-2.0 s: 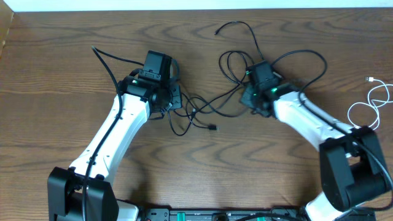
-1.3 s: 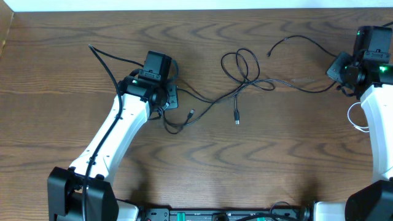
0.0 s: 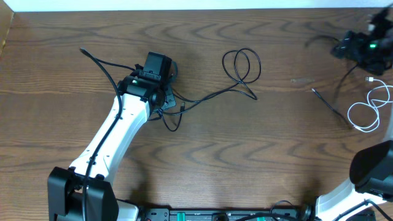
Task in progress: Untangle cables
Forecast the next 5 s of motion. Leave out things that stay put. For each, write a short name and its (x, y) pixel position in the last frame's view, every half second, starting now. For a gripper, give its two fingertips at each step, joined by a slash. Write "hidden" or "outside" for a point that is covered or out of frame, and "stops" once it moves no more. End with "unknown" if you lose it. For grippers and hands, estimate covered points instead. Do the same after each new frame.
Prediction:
short black cable: (334, 83) (308, 101) (310, 101) (330, 103) (365, 97) (343, 102) (346, 105) (355, 106) (365, 112) (375, 118) (359, 116)
white cable: (372, 106) (372, 106) (372, 106) (373, 106) (377, 107) (377, 108) (377, 108) (378, 108) (380, 109) (383, 111) (383, 111)
robot's right gripper: (333, 51)/(358, 62) (315, 76)/(338, 86) (309, 89)/(317, 112) (344, 80)/(344, 80) outside outside (309, 91)/(329, 103) (313, 98)/(313, 98) outside outside (380, 63)/outside

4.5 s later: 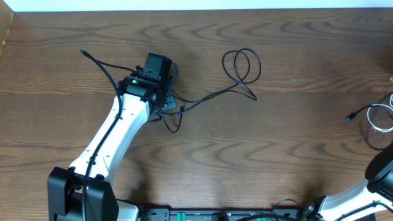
short black cable: (375, 118) (359, 116) (359, 116) (359, 116) (359, 116) (359, 116) (359, 116) (359, 116) (359, 116) (359, 117) (359, 120)
long black cable: (216, 90) (216, 90) (216, 90) (219, 91) (216, 92) (214, 92) (212, 92) (214, 91) (265, 82) (343, 73) (359, 87)
robot's left gripper: (160, 104)/(161, 104) (160, 104)/(161, 104) (159, 105)/(160, 105) (159, 106)/(160, 106) (164, 105)/(171, 103) (193, 77)/(206, 77) (143, 104)/(157, 99) stops
robot's right gripper: outside (380, 63)/outside (239, 96)/(259, 84) (258, 92)/(258, 92) (283, 68)/(288, 67) (246, 72)/(266, 67) (224, 87)/(243, 75) (240, 92)/(241, 91) (307, 42)/(307, 42) outside outside

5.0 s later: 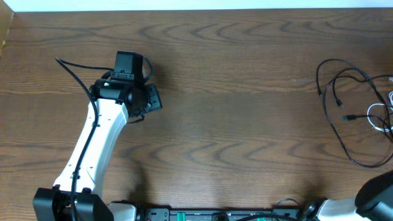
long black cable: (359, 87) (352, 107) (352, 107) (354, 106) (357, 104) stops
robot's left gripper: (143, 105)/(157, 101) (143, 105)/(157, 101) (143, 105)/(158, 100) (143, 105)/(158, 100) (143, 105)/(158, 100) (141, 104)/(156, 99) (140, 124)/(164, 122) (130, 134)/(160, 131) (124, 135)/(156, 131) stops
robot's right gripper: outside (375, 55)/outside (323, 92)/(327, 93) (312, 112)/(315, 113) (357, 121)/(361, 124) (320, 96)/(332, 102) (280, 108)/(311, 107) (289, 110)/(323, 109) (294, 127)/(329, 127) (306, 108)/(346, 107) (298, 117)/(336, 115)

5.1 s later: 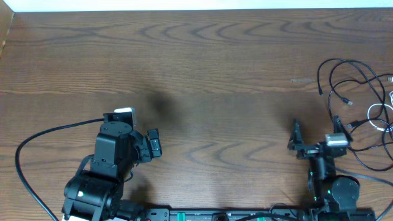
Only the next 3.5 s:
robot's left gripper: (124, 135)/(156, 131) (124, 135)/(156, 131) (124, 135)/(156, 132) (119, 129)/(148, 125) (114, 126)/(144, 124) stops
robot's right gripper: (294, 119)/(332, 117) (288, 125)/(323, 121) stops

